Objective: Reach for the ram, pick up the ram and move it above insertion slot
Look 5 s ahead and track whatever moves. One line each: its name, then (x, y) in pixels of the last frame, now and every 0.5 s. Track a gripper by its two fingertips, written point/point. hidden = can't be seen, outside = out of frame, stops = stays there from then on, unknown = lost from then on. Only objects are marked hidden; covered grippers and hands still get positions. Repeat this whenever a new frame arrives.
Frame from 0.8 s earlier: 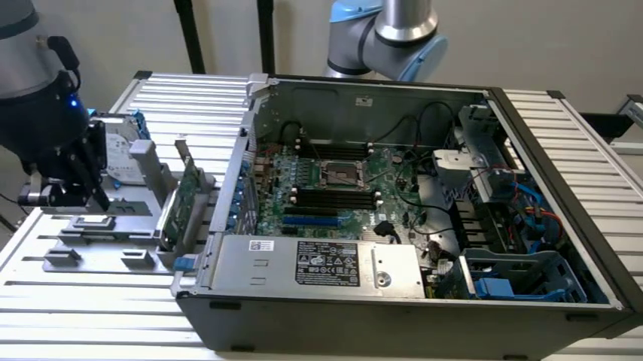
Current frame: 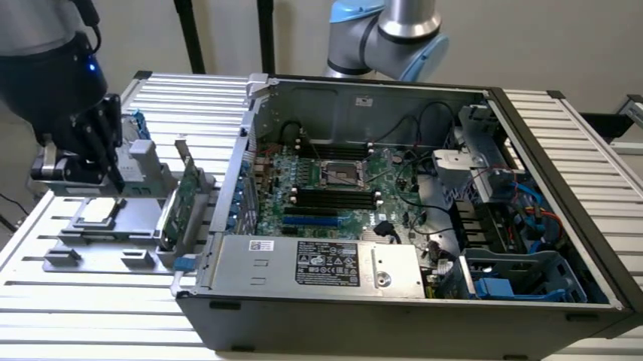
green RAM stick: (106, 188) (112, 175) (120, 166) (132, 162) (144, 158) (156, 154) (169, 151) (187, 149) (205, 147) (223, 146) (241, 144)
gripper: (119, 191)/(118, 194) (128, 176)/(127, 179) (135, 166)/(134, 169) (145, 161)/(144, 164) (157, 157)/(156, 159) (169, 154)/(168, 156) (183, 151)/(182, 153) (198, 149)/(198, 151) (216, 147)/(215, 149) (234, 145)/(233, 148) (253, 144)/(253, 146)

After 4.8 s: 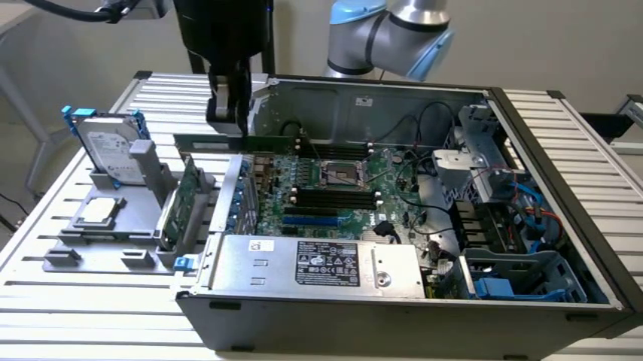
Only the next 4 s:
green RAM stick: (234, 144) (253, 143) (271, 141) (291, 141) (301, 136) (310, 131) (319, 130) (327, 130) (336, 129)
gripper: (245, 145)/(245, 147) (264, 143)/(264, 145) (284, 142)/(284, 144) (302, 142)/(302, 144) (314, 139)/(314, 141) (320, 132)/(320, 134) (327, 128)/(327, 130) (343, 128)/(343, 130) (349, 129)/(349, 130)

